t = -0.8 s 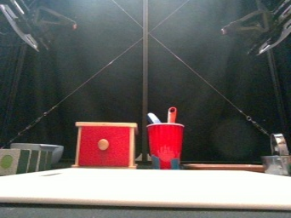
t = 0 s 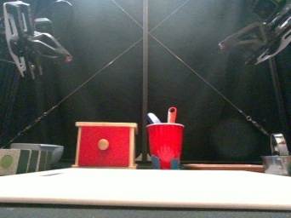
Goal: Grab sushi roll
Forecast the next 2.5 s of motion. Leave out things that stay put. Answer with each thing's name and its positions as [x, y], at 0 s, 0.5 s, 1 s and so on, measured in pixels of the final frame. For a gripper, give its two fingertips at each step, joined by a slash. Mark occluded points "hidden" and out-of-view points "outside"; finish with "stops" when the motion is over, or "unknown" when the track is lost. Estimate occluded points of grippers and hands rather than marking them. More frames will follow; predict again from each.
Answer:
left gripper: [70, 58]/[68, 60] [62, 80]/[54, 94] [54, 102]/[40, 128] [47, 116]/[29, 137] [48, 127]/[23, 145] [49, 136]/[21, 152]
right gripper: [221, 45]/[222, 47] [222, 49]/[223, 51] [223, 54]/[224, 56] [222, 56]/[224, 58] [222, 58]/[224, 60] [222, 59]/[224, 62]

